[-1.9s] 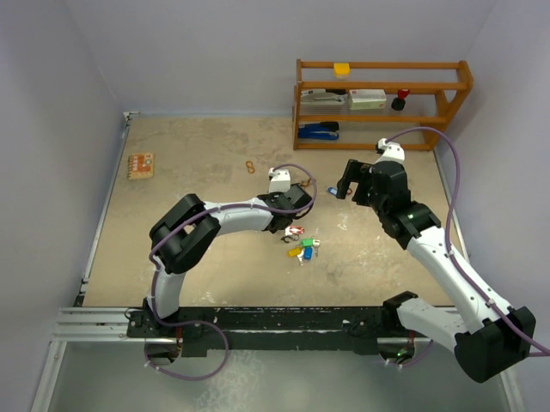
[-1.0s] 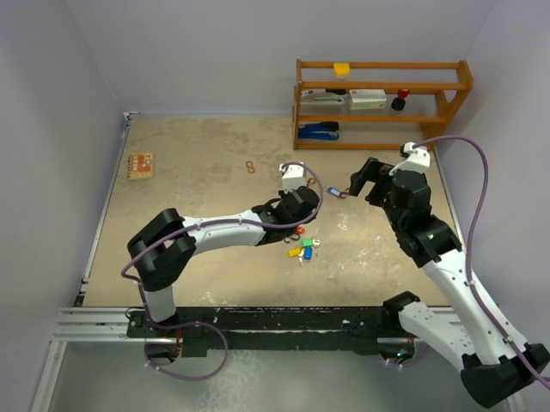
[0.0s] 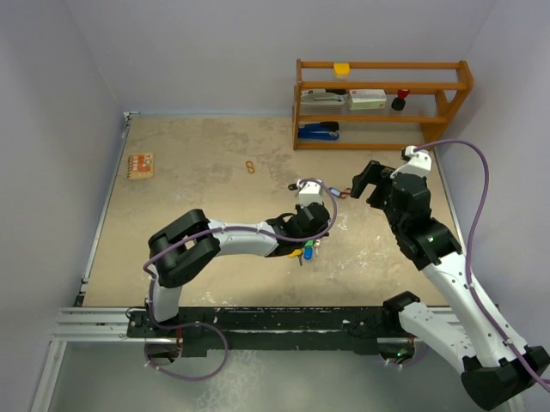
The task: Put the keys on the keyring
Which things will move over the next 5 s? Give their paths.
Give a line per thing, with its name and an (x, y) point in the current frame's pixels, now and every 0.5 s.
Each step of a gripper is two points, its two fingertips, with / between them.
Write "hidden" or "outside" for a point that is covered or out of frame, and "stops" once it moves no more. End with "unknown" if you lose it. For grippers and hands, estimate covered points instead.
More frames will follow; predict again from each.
robot's left gripper: (325, 221)/(326, 221) (324, 226)/(325, 226) (323, 229)/(324, 229) (320, 230)/(322, 230) (319, 228)/(320, 228) (313, 229)/(315, 229) stops

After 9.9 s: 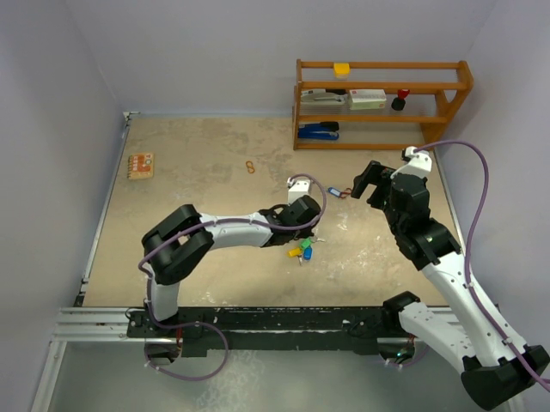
blue S-shaped carabiner: hidden (314, 220) (312, 222) (310, 223) (310, 223) (310, 224) (310, 227) stops

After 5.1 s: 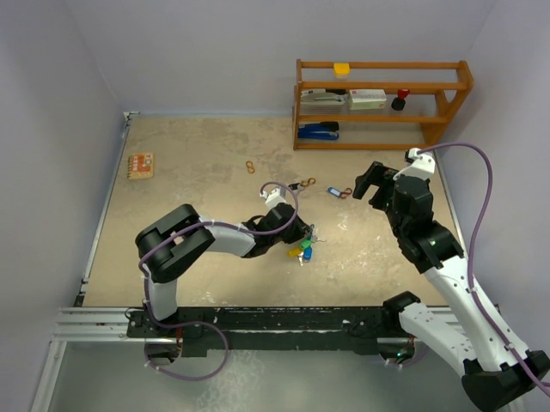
key with green tag: (310, 242) (310, 242) (311, 244) (312, 239) (311, 217) (317, 211) (320, 208) (325, 212) (330, 204) (332, 207) (332, 202)
blue S-shaped carabiner: (311, 231) (310, 231) (309, 230) (309, 224) (313, 208) (320, 199) (324, 198) (331, 198) (334, 192) (338, 192) (339, 189)
robot's left gripper: (310, 229)/(311, 229) (309, 230)/(310, 229) (309, 229)/(310, 228) (310, 222)/(311, 222) (313, 207)/(314, 207) (321, 197)/(322, 198) (323, 198)/(324, 198) (330, 197)/(332, 197) (333, 191)/(336, 191) (335, 190)/(339, 191) (331, 187)/(338, 188)
robot's right gripper: (359, 177)/(390, 186) (359, 177)/(390, 186) (359, 177)/(390, 186) (359, 177)/(391, 186) (359, 177)/(390, 186) (360, 177)/(392, 186) (361, 177)/(392, 186) (362, 176)/(394, 186) (368, 176)/(399, 187) stops

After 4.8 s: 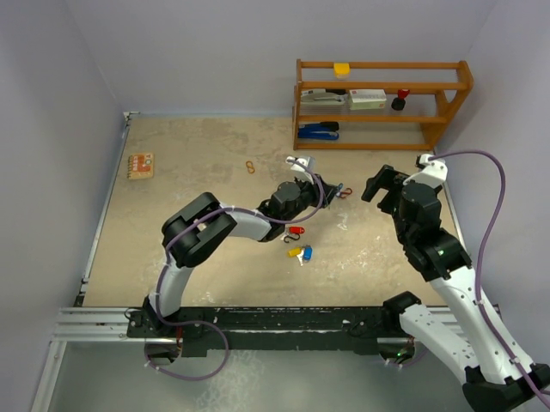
robot's right gripper: (370, 179)/(402, 190) (370, 179)/(402, 190) (362, 177)/(393, 187) (343, 180)/(368, 187) (338, 181)/(354, 187) (338, 180)/(347, 184) (339, 182)/(347, 185) (339, 184)/(344, 186) (341, 184)/(341, 184) (343, 185)/(343, 185) (349, 185)/(349, 185)

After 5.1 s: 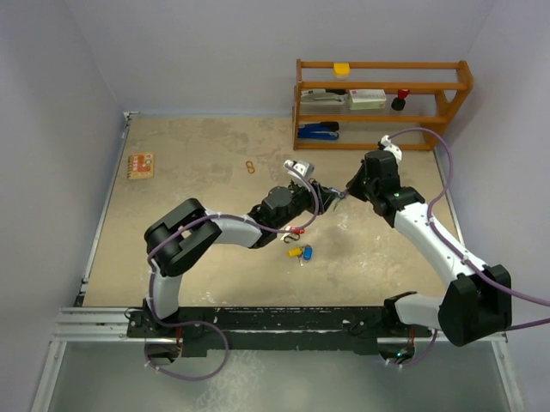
key with green tag: (336, 204) (335, 204) (329, 205) (323, 207) (333, 216) (344, 221) stops
blue S-shaped carabiner: (343, 194) (341, 195) (335, 195) (329, 196) (339, 205) (345, 218) stops
robot's left gripper: (329, 189)/(337, 193) (304, 174)/(314, 175) (283, 177)/(296, 176) (282, 180)/(295, 179) (282, 180)/(295, 179) (282, 180)/(294, 179) (274, 184)/(287, 182) (231, 184)/(245, 176) (231, 201)/(242, 191) (271, 213)/(281, 210) (296, 222)/(307, 224)
robot's right gripper: (349, 184)/(350, 184) (346, 182)/(346, 182) (333, 187)/(334, 188) (332, 188)/(333, 188) (344, 196)/(344, 197) (346, 195)/(363, 204) (342, 193)/(361, 199) (324, 190)/(345, 193) (323, 190)/(344, 193) (326, 185)/(348, 188) (332, 180)/(355, 184)

